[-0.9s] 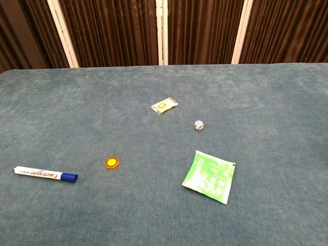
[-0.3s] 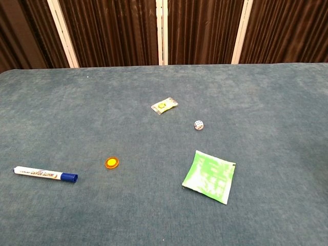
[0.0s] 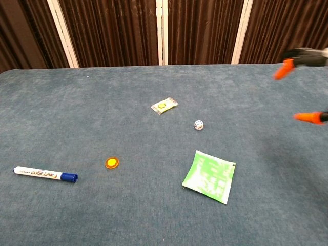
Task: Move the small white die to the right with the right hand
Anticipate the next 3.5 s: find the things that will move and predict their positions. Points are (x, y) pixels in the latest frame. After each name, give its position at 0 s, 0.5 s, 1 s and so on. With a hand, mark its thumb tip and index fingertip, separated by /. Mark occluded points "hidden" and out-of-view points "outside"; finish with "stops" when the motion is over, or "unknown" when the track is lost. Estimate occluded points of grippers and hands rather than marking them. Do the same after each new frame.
small white die: (199, 125) (199, 125) (199, 125) (199, 125) (197, 125) (198, 115) (249, 94) (258, 119)
right robot hand: (296, 116)/(275, 77) (215, 126)/(204, 104) (200, 127)/(193, 110) (200, 129)/(196, 116) (198, 129)/(196, 120) (197, 118)/(196, 109) (248, 97)/(247, 89) (280, 90)/(270, 71)

